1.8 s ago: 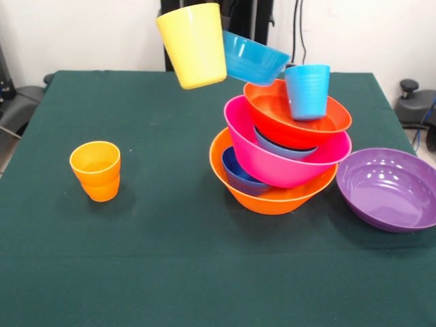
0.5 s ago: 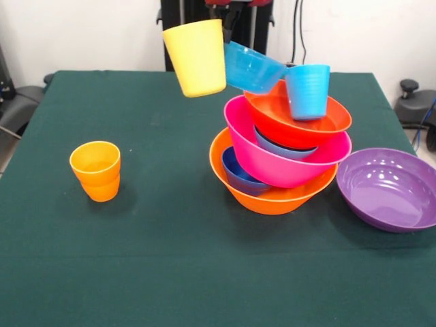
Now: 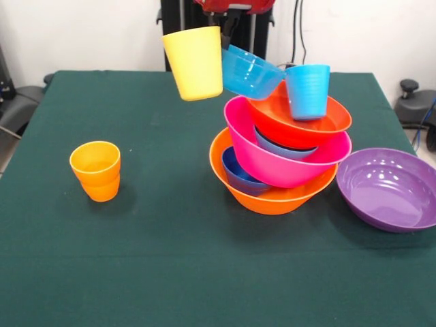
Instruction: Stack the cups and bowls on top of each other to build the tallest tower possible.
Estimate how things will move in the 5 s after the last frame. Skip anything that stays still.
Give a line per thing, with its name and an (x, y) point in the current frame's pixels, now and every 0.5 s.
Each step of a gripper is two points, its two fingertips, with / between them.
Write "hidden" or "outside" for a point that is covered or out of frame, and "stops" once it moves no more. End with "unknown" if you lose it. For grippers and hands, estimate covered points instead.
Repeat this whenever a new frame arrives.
yellow cup: (196, 63) (201, 58) (203, 55) (198, 52) (203, 53) (209, 52) (210, 66) (207, 86) (195, 102) (153, 127) (110, 114)
translucent blue bowl: (249, 72) (255, 69) (257, 66) (253, 65) (257, 65) (262, 66) (265, 74) (265, 86) (268, 88) (271, 91) (271, 91)
light blue ribbed cup: (307, 91) (307, 91) (307, 91) (307, 91) (307, 91) (307, 91) (309, 91) (314, 90) (316, 92) stops
gripper: (217, 60)/(217, 60) (223, 56)/(223, 56) (226, 53)/(226, 53) (221, 51)/(221, 51) (222, 52)/(222, 52) (232, 52)/(232, 52) (239, 54)/(239, 54) (254, 65)/(230, 63) (253, 60)/(229, 57) (249, 49)/(223, 44) (248, 46)/(223, 41)

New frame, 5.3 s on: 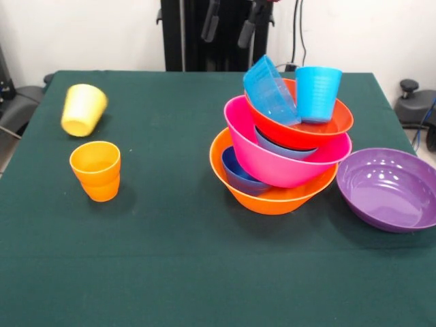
yellow cup: (84, 110) (31, 112) hidden hidden hidden hidden hidden hidden hidden hidden hidden
gripper: (240, 46)/(214, 42) (173, 48)/(143, 42) (119, 53)/(88, 48) (164, 84)/(135, 89) (237, 93)/(215, 104) (232, 101)/(212, 119) (203, 106)/(182, 126) (155, 119)/(135, 140) (112, 137)/(93, 161) (101, 153)/(83, 177) (98, 157)/(80, 181)

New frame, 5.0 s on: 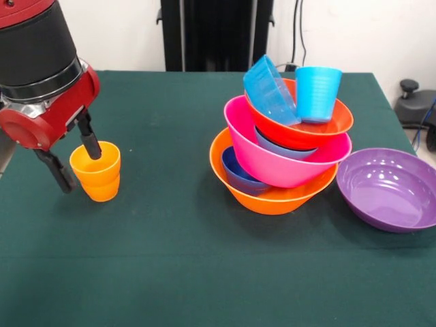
gripper: (97, 158)/(79, 182) (75, 166)/(54, 189) (62, 165)/(42, 188) (65, 163)/(46, 186) (70, 163)/(52, 186) (79, 163)/(62, 186) (88, 158)/(73, 180) (96, 156)/(82, 178) (98, 153)/(85, 175) (85, 161)/(70, 182) (88, 172)/(73, 193)

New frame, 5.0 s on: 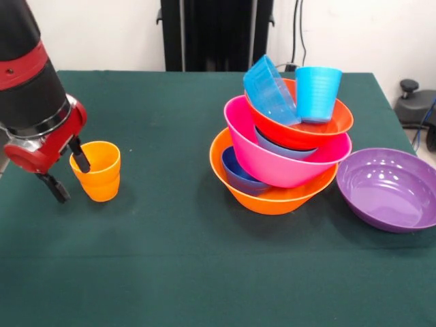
gripper: (87, 171)/(72, 192) (99, 176)/(85, 197) (101, 176)/(87, 197) (100, 175)/(86, 196) (98, 174)/(84, 195) (94, 173)/(80, 194) (82, 157)/(67, 177) (69, 139)/(54, 160) (71, 138)/(55, 158) (80, 142)/(66, 162) (89, 151)/(76, 171)

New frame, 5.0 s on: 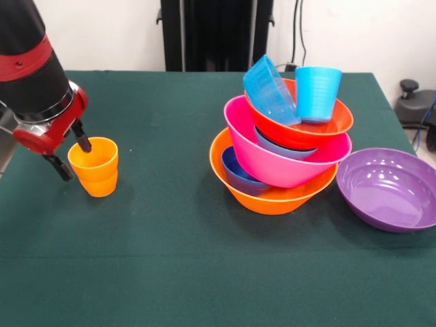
orange cup: (95, 166) (95, 166) (97, 166) (110, 168) (117, 168) (113, 128) (110, 80) (143, 61) (209, 47) (236, 24) (251, 4)
gripper: (89, 151)/(76, 171) (92, 158)/(79, 177) (105, 169)/(93, 189) (118, 184)/(110, 196) (120, 192)/(120, 192) (117, 163)/(117, 163) (103, 103)/(103, 103) (140, 79)/(140, 79) (209, 76)/(209, 76) (239, 48)/(239, 48) (244, 23)/(244, 23)

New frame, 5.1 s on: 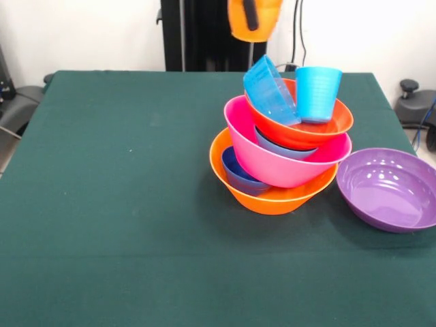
translucent blue bowl: (271, 91) (271, 91) (271, 91) (271, 91) (271, 91) (271, 91) (271, 91) (271, 91) (272, 92) (275, 93) (281, 95)
orange cup: (256, 1) (308, 14) (317, 48) (320, 64) (325, 65) (321, 71) (316, 79) (314, 86) (318, 92) (323, 102) (323, 109)
gripper: (253, 22)/(253, 22) (304, 34)/(304, 34) (312, 69)/(312, 69) (316, 85)/(316, 85) (324, 84)/(324, 84) (318, 90)/(318, 90) (312, 98)/(312, 98) (311, 105)/(311, 105) (315, 111)/(315, 111) (315, 111)/(314, 113) (313, 104)/(305, 118)

